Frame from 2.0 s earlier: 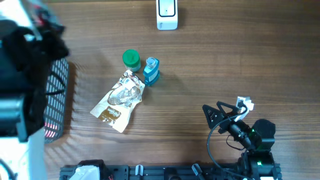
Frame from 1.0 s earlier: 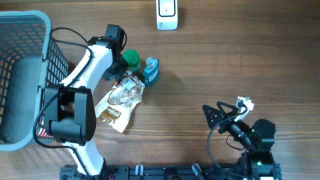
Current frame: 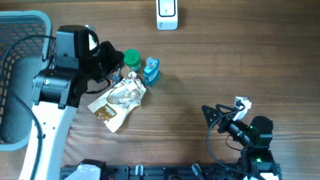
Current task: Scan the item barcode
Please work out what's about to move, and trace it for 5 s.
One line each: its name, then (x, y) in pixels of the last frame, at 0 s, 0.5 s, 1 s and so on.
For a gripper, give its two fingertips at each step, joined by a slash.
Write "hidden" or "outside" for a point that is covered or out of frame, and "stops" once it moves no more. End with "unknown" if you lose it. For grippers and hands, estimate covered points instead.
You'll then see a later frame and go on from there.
small red and white pack: hidden hidden (47, 131) (47, 132) (46, 132) (46, 132) (46, 132) (45, 133) (21, 106) (50, 39) hidden
robot's left gripper: (122, 55)/(122, 55) (80, 28)/(80, 28) (36, 63)/(42, 34) (39, 76)/(47, 48) (14, 87)/(22, 56) (27, 124)/(33, 99) (35, 141)/(44, 118) (42, 137)/(46, 124) (24, 113)/(24, 113) (41, 27)/(41, 27) (154, 46)/(154, 46)
robot's right gripper: (203, 107)/(216, 105) (203, 107)/(216, 105) (213, 98)/(213, 98) (211, 99)/(211, 99) (211, 101)/(210, 103) (211, 99)/(210, 113) (211, 101)/(211, 118) (212, 101)/(212, 118) (212, 101)/(213, 118) (211, 101)/(215, 115) (216, 88)/(223, 98)

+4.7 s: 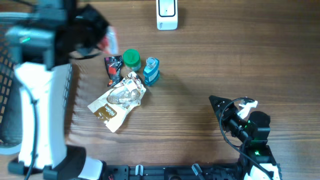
small red and white pack: (108, 41) hidden hidden hidden (179, 76) stops
robot's left gripper: (104, 27)/(104, 27) (172, 52)/(173, 52) (175, 79)/(193, 74) (160, 43)/(190, 30) (115, 39)/(139, 19) (30, 30)/(67, 13) (30, 33)/(68, 15) (31, 33)/(68, 16) (32, 35)/(69, 18) stops
robot's right gripper: (211, 97)/(215, 109) (239, 81)/(250, 93) (240, 81)/(253, 92) (232, 87)/(249, 95) (210, 65)/(231, 66) (180, 47)/(202, 35) (147, 83)/(161, 64) (138, 77)/(156, 59) (142, 74)/(158, 55) (143, 76)/(158, 59) (145, 75)/(157, 61)

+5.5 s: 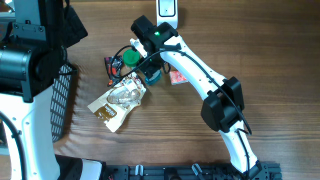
blue mouthwash bottle: (153, 71) (163, 69) (152, 45) (147, 32) (147, 22) (155, 3) (158, 3) (162, 3) (165, 3) (184, 2) (221, 0)
robot's left gripper: (32, 37)/(69, 20) (33, 38)/(70, 21) (34, 43)/(70, 26) (35, 48)/(70, 30) stops
robot's right gripper: (146, 74)/(158, 62) (157, 63)/(172, 65) (153, 32)/(160, 46) (151, 20)/(156, 37) (154, 17)/(160, 23) (159, 0)/outside (157, 3)/outside (167, 6)/outside (167, 9)/outside (175, 4)/outside outside

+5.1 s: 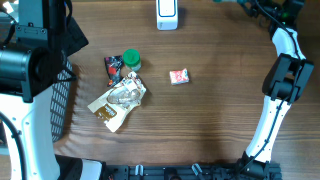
blue mouthwash bottle: (229, 0) (268, 17) (292, 28) hidden (314, 84) stops
small red and white pack: (179, 76) (179, 76) (179, 76) (179, 76) (179, 76) (179, 76) (179, 76) (178, 76) (172, 72) (184, 61) (188, 60)
robot's right gripper: outside (238, 8)/(245, 18) outside outside outside (180, 58)/(203, 56) (170, 73)/(191, 69) (171, 77)/(186, 74) (164, 74)/(174, 67) (177, 62)/(181, 47) (188, 79)/(184, 59)

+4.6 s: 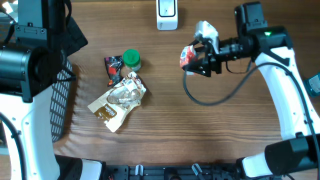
small red and white pack: (188, 59) (188, 60) (168, 59) (149, 60) (149, 71) (149, 71) (149, 71) hidden (150, 71) stops
robot's right gripper: (183, 67)/(184, 50) (188, 79)/(184, 59) (174, 6)/(178, 1) outside/(160, 4) (169, 26)/(166, 28) (174, 27)/(188, 37) (147, 63)/(157, 41) (141, 81)/(149, 61) (146, 77)/(153, 63) (141, 70)/(157, 58) (145, 75)/(159, 60)

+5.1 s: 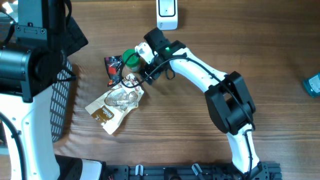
small red and white pack: (150, 72) (148, 71) (153, 62) hidden hidden hidden hidden hidden (287, 60) hidden (297, 73)
robot's right gripper: (143, 78)/(156, 62) (146, 77)/(154, 67) (148, 68)/(161, 63) (154, 70)/(166, 74) (151, 13)/(164, 7) outside (157, 9)/(170, 1) (168, 8)/(183, 0) (277, 56)/(295, 61) (259, 37)/(283, 46) (141, 52)/(162, 42)

